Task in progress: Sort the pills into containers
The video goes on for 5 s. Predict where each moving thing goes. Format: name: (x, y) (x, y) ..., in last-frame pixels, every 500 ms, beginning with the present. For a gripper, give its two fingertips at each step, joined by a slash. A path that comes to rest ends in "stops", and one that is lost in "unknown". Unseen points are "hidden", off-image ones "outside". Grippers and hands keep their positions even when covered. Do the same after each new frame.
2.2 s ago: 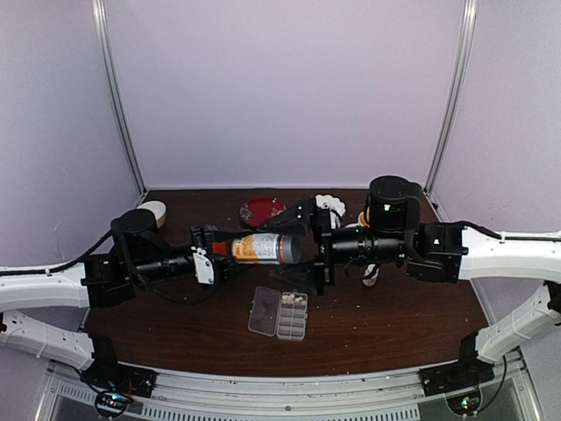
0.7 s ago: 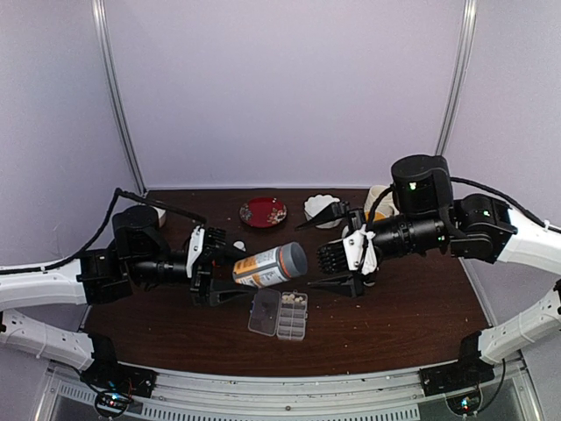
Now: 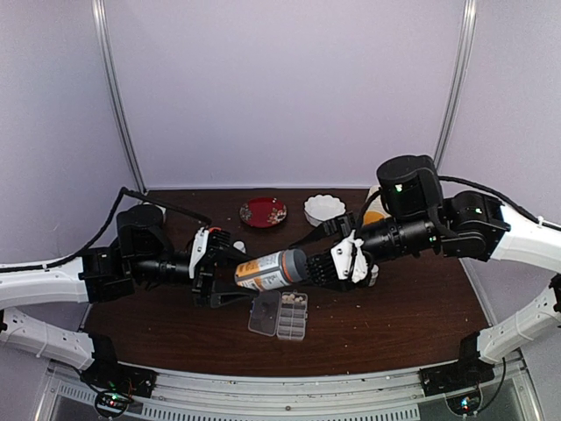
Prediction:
orange-labelled pill bottle with grey cap: (272, 270) (269, 268) (263, 262) (267, 265) (272, 264) (292, 250) (354, 262) (377, 271) (400, 279) stops
robot's left gripper: (259, 265)/(257, 292) (257, 265)/(256, 292) (251, 255)/(252, 282) (253, 255)/(254, 282) (255, 250)/(255, 277) (259, 229)/(266, 282) (242, 227)/(257, 274) (212, 214)/(242, 242) (201, 220)/(232, 245) (195, 223)/(227, 244) (183, 227)/(217, 242)
robot's right gripper: (300, 282)/(290, 249) (292, 279)/(289, 248) (278, 263)/(291, 250) (280, 264)/(295, 270) (283, 258)/(296, 271) (303, 239)/(318, 246) (367, 263)/(384, 254) (404, 279)/(421, 271) (397, 279)/(419, 268) (386, 240)/(419, 227) (379, 238)/(403, 231)

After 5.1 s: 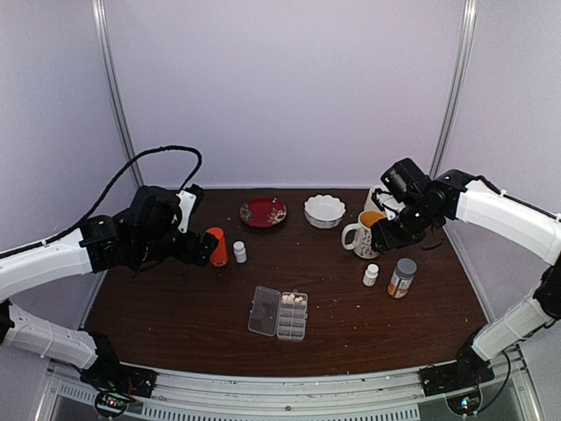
small white pill bottle: (371, 275) (371, 275) (371, 275) (371, 275) (371, 275) (333, 243) (286, 232) (260, 241) (251, 248) stops
small white bottle cap: (373, 268) (373, 268) (373, 268) (373, 268) (373, 268) (342, 237) (300, 228) (274, 236) (266, 242) stops
robot's left gripper: (183, 228)/(217, 242) (185, 229)/(219, 244) (186, 227)/(219, 242) (186, 228)/(219, 242) (185, 228)/(218, 242) (201, 231)/(229, 248) (239, 246)/(254, 287) (239, 230)/(254, 267) (240, 232)/(253, 262) (245, 242)/(250, 254) (244, 244)/(248, 257)
robot's right gripper: (374, 247)/(394, 240) (367, 262)/(384, 255) (365, 267)/(381, 261) (366, 272)/(379, 267) (368, 271)/(376, 268) (343, 234)/(352, 232) (291, 227)/(297, 227) (266, 238)/(271, 239) (260, 241)/(265, 242) stops

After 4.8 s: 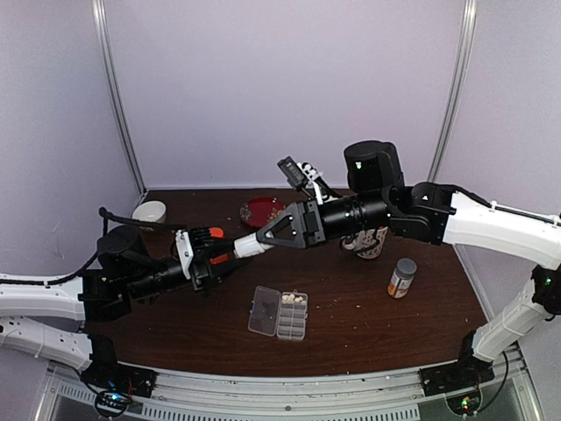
small white pill bottle: (253, 245) (251, 247) (251, 248) (250, 252) (249, 257) (252, 255) (255, 253) (255, 253) (255, 253) (259, 253) (262, 252)
small white bottle cap: (269, 239) (268, 241) (267, 243) (266, 247) (264, 251) (268, 250) (271, 248) (271, 248) (271, 248) (274, 247) (277, 247)
robot's left gripper: (245, 243)/(250, 256) (243, 245)/(248, 258) (241, 236)/(252, 267) (247, 246)/(251, 258) (241, 234)/(252, 265) (240, 234)/(251, 272) (243, 242)/(250, 275) (246, 246)/(252, 275) (247, 248)/(251, 265) (250, 248)/(254, 264) (253, 246)/(256, 261)
robot's right gripper: (258, 237)/(266, 237) (262, 239)/(267, 239) (262, 241)/(266, 241) (264, 242)/(268, 241) (259, 253)/(263, 250) (264, 249)/(268, 246) (267, 250)/(271, 248) (266, 249)/(270, 246) (267, 248)/(271, 245) (272, 252)/(273, 243) (278, 253)/(273, 238)

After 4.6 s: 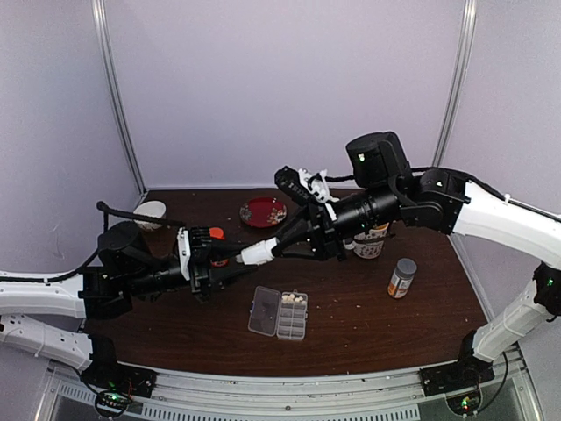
small white pill bottle: (260, 253) (262, 252) (260, 250) (257, 245) (255, 244) (251, 245) (252, 247) (254, 251) (254, 252) (257, 247) (265, 258)
small white bottle cap: (275, 247) (278, 247) (276, 245) (271, 239) (270, 239) (267, 239) (268, 241) (272, 245) (272, 246) (275, 241) (285, 253)
robot's left gripper: (251, 247)/(255, 263) (253, 247)/(256, 262) (253, 247)/(256, 263) (246, 241)/(250, 257) (246, 240)/(249, 256) (241, 238)/(245, 255) (243, 241)/(246, 258) (246, 245)/(249, 262) (246, 246)/(249, 263) (250, 242)/(253, 260) (257, 252)/(259, 269)
robot's right gripper: (274, 252)/(273, 241) (279, 254)/(274, 240) (282, 254)/(271, 237) (311, 253)/(315, 175) (289, 230)/(296, 226) (271, 231)/(287, 241) (264, 240)/(280, 247) (264, 241)/(273, 245) (265, 245)/(272, 245) (274, 250)/(270, 233) (285, 259)/(279, 247)

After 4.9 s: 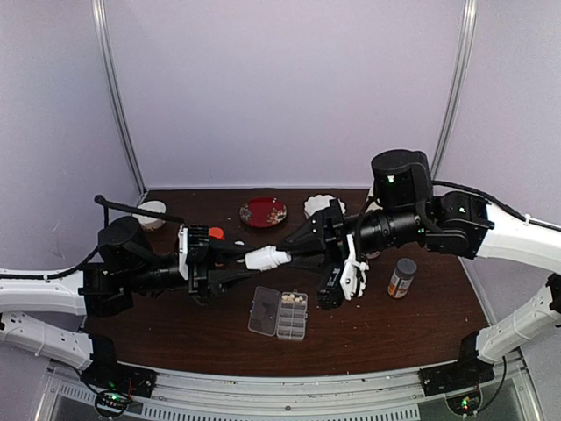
small white pill bottle: (266, 258) (265, 256) (261, 281) (260, 304) (264, 322) (267, 326) (268, 331) (270, 332) (273, 326) stops
small white bottle cap: (283, 254) (295, 241) (327, 230) (333, 254) (329, 273) (327, 292) hidden hidden (348, 326) stops
robot's left gripper: (257, 252)/(259, 269) (256, 249)/(258, 266) (253, 273)/(255, 288) (251, 299)/(253, 313) (258, 317)/(260, 329) (261, 321)/(262, 333) (262, 326)/(262, 338) (263, 327)/(264, 339) (267, 320)/(268, 332) stops
robot's right gripper: (285, 260)/(279, 247) (296, 243)/(292, 233) (326, 242)/(331, 224) (328, 267)/(333, 255) (326, 277)/(330, 268) (325, 303)/(331, 297) (339, 324)/(347, 318) (324, 317)/(334, 310) (289, 318)/(289, 318) (279, 321)/(279, 321) (275, 325)/(275, 325)

